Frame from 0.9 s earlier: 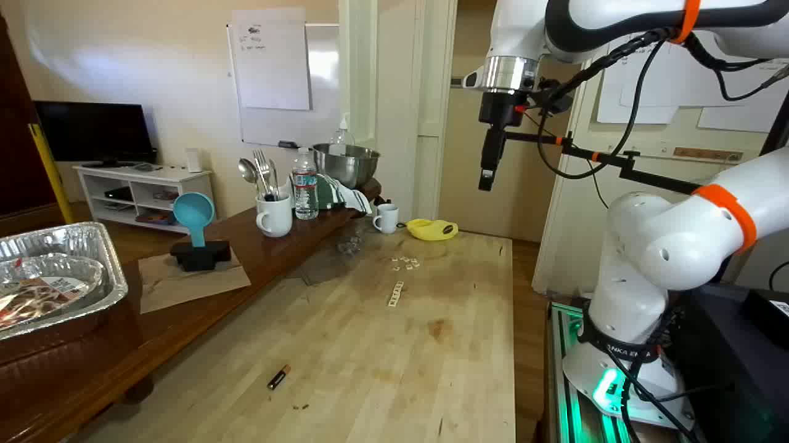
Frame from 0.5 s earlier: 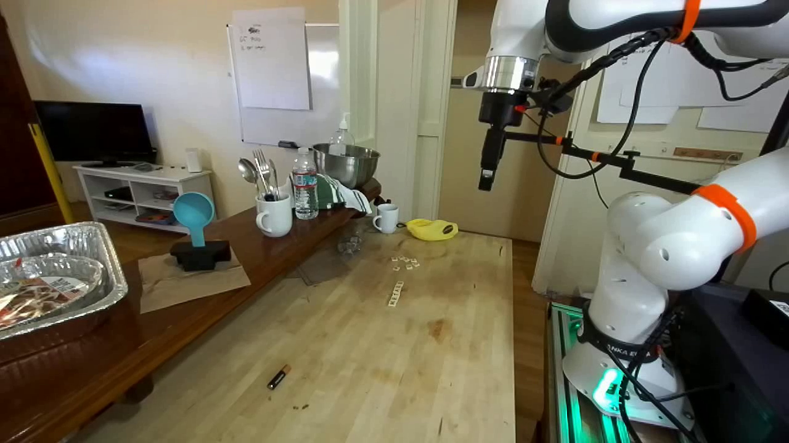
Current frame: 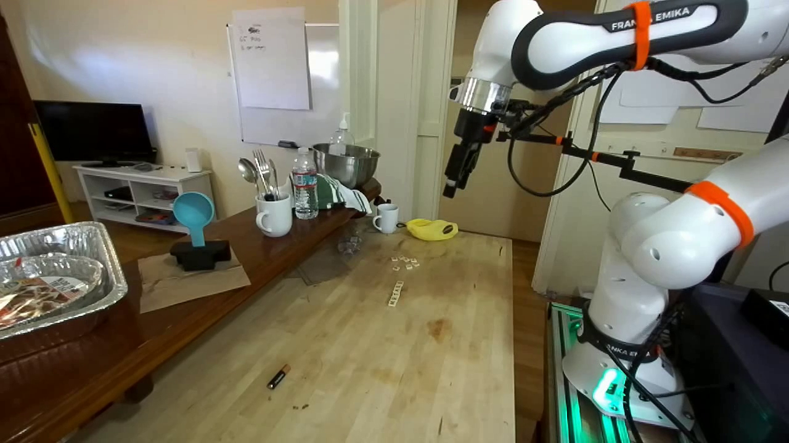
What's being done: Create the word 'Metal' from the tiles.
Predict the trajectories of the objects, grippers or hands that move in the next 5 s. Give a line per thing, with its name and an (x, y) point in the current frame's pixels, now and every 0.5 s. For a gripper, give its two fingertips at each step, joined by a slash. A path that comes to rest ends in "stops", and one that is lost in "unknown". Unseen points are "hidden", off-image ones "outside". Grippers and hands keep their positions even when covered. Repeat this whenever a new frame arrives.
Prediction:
gripper: (460, 189)/(450, 197) (439, 215)/(428, 225) (436, 230)/(424, 241) (436, 237)/(426, 250) (433, 259)/(430, 274) (423, 266)/(418, 282) (418, 267)/(412, 282) (406, 278)/(403, 285) (404, 279)/(404, 279) stops

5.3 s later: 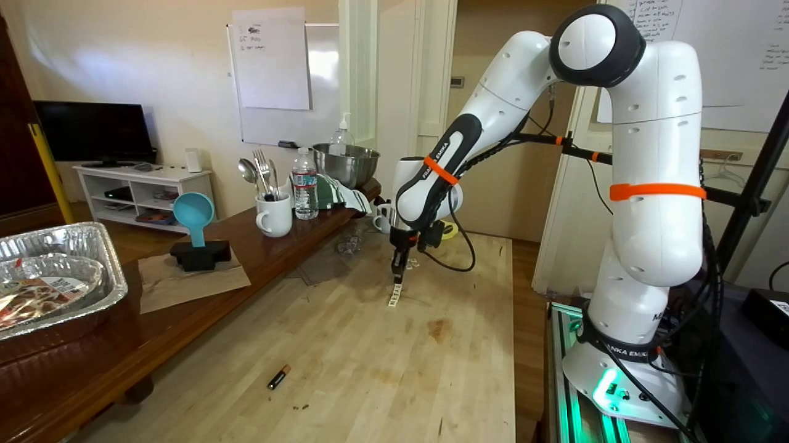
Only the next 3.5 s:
small cream letter tile: (399, 283) (396, 278) (400, 269) (403, 264) (403, 263) (403, 262) hidden hidden
gripper: (399, 282)/(398, 282) (396, 277)/(396, 277) (401, 266)/(401, 267) (405, 261)/(405, 262) (396, 260)/(395, 260) (390, 264)/(388, 268) (396, 270)/(390, 283) (400, 272)/(393, 287)

